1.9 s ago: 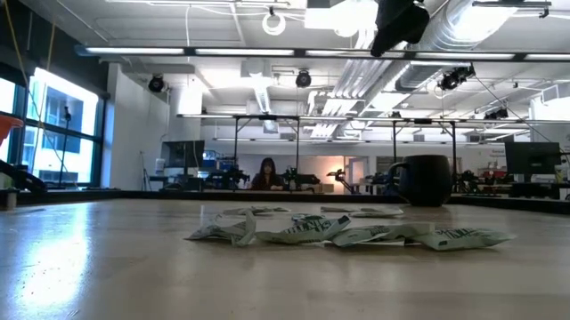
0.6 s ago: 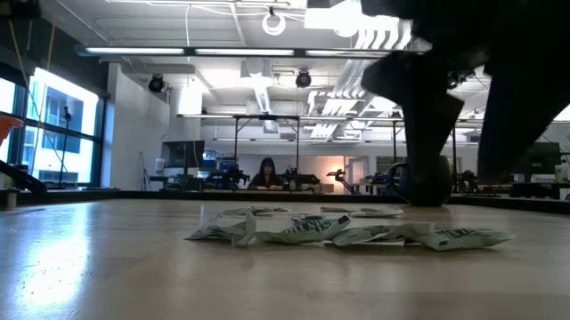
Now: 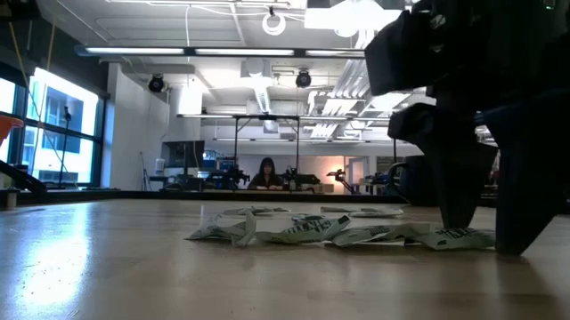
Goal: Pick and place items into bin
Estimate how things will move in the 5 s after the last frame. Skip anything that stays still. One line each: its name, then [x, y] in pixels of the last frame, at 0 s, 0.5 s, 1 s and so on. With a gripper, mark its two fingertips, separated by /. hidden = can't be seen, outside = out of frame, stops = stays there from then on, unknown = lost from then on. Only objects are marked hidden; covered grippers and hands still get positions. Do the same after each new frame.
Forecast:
white printed sachet: [463, 238] [454, 224] [361, 138] [268, 52] [249, 35] [248, 36] [248, 36] [103, 18] hidden hidden hidden
crumpled white printed sachet: [379, 234] [374, 220] [376, 228] [377, 235] stops
robot's left gripper: outside outside [91, 28]/[85, 6] [168, 24]/outside [228, 29]/outside [245, 40]/[243, 14] [244, 34]/[243, 28] outside outside outside outside
robot's right gripper: [517, 271]/[463, 248] [489, 276]/[482, 272] [376, 149]/[376, 149] [269, 64]/[269, 64] [254, 52]/[254, 52] [252, 49]/[252, 50] [251, 43]/[254, 49] [309, 34]/[322, 72] [330, 54]/[330, 79] [367, 75]/[359, 97] [387, 118]/[359, 128]

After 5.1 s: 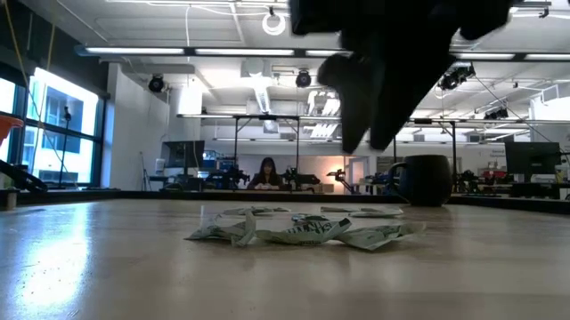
white printed sachet: [382, 211] [382, 211] [382, 211] [382, 211] [379, 207] [363, 187] [276, 77] [282, 75] [284, 73] [285, 72] hidden
robot's left gripper: outside [90, 24]/outside [115, 63]/[117, 39] [120, 68]/[123, 48] [127, 74]/[131, 56] [138, 54]/[137, 31] [173, 68]/[178, 47] [239, 81]/[247, 53] [269, 74]/[278, 44] [280, 77]/[286, 53] [283, 65]/[284, 58]
robot's right gripper: [369, 154]/[344, 154] [376, 150]/[365, 150] [383, 189]/[386, 186] [396, 218]/[392, 213] [395, 221]/[394, 219] [365, 196]/[365, 196] [280, 89]/[280, 89] [291, 88]/[291, 88] stops

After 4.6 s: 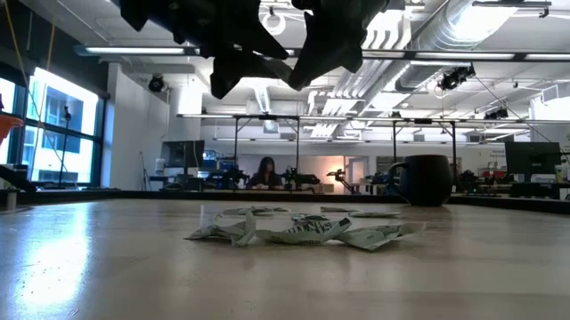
white printed sachet: [373, 214] [373, 214] [373, 214] [373, 214] [373, 214] [373, 214] [373, 214] [372, 212] [347, 173] [249, 68] [224, 28]
robot's left gripper: [280, 73]/[284, 53] [283, 65]/[284, 59] [257, 93]/[257, 89] outside outside outside outside [12, 37]/outside [52, 33]/[49, 2] [117, 18]/outside [211, 33]/[217, 4]
robot's right gripper: [292, 86]/[292, 86] [292, 86]/[292, 86] [297, 75]/[304, 84] [357, 65]/[360, 82] [351, 88]/[354, 97] [376, 111]/[369, 117] [394, 207]/[386, 201] [382, 229]/[379, 227] [336, 177]/[336, 178] [238, 75]/[239, 76] [223, 39]/[223, 40]

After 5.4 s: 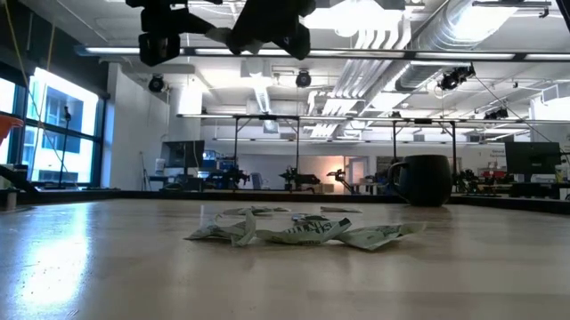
orange plastic bin: [5, 132] [5, 132] [5, 132] [5, 132] [5, 132] [8, 141] [12, 151] stops
robot's left gripper: [216, 33]/outside [221, 50]/[225, 19] [231, 45]/[232, 39] [150, 55]/[149, 48] outside outside outside outside outside outside outside
robot's right gripper: [230, 48]/[230, 48] [229, 47]/[229, 48] [232, 50]/[235, 57] [309, 72]/[312, 86] [309, 76]/[312, 87] [308, 80]/[311, 89] [316, 84]/[317, 92] [320, 87]/[320, 93] [319, 88]/[319, 93] [331, 93]/[331, 98] [329, 97]/[330, 99]

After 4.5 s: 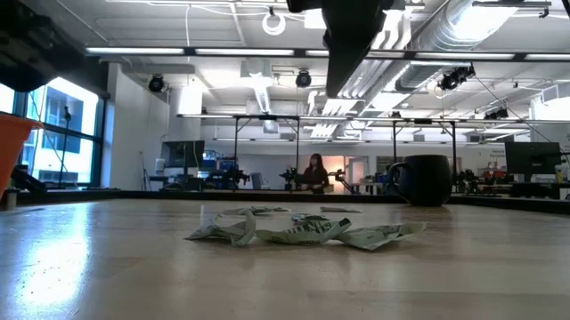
white printed sachet: [339, 210] [339, 210] [339, 210] [339, 210] [339, 210] [339, 210] [339, 210] [334, 208] [280, 139] [261, 96] [257, 78]
robot's left gripper: outside outside outside outside [38, 97]/[20, 85] [141, 59]/[141, 49] [156, 72]/[157, 64] [157, 74]/[158, 66] [155, 69]/[157, 59] [209, 70]/[203, 66] [241, 75]/[229, 85]
robot's right gripper: [331, 93]/[331, 98] [329, 97]/[330, 99] [326, 99]/[329, 101] [328, 101]/[330, 103] [434, 125]/[420, 126] [348, 155]/[348, 153] [348, 208]/[349, 203] [348, 224]/[349, 222] [284, 153]/[284, 153] [256, 84]/[256, 84] [262, 83]/[262, 83]

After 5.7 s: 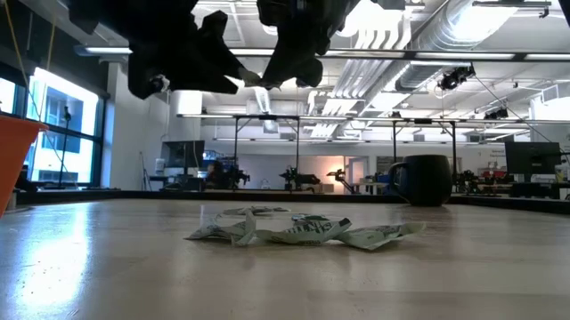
white printed sachet: [272, 210] [272, 210] [272, 210] [272, 210] [272, 210] [272, 210] [272, 210] [272, 210] [272, 209] [269, 191] [260, 144]
robot's left gripper: [249, 74]/[236, 87] [254, 75]/[246, 84] [252, 77]/[250, 80] [218, 69]/[216, 69] outside outside outside [31, 49]/[13, 3] [86, 42]/[84, 9] [93, 37]/[89, 5] [132, 55]/[131, 52]
robot's right gripper: [264, 86]/[264, 86] [264, 85]/[264, 85] [262, 84]/[264, 89] [312, 70]/[317, 84] [342, 65]/[339, 76] [340, 60]/[337, 69] [304, 112]/[299, 114] [282, 188]/[283, 185] [282, 218]/[283, 213] [287, 209]/[287, 209] [252, 120]/[252, 121]

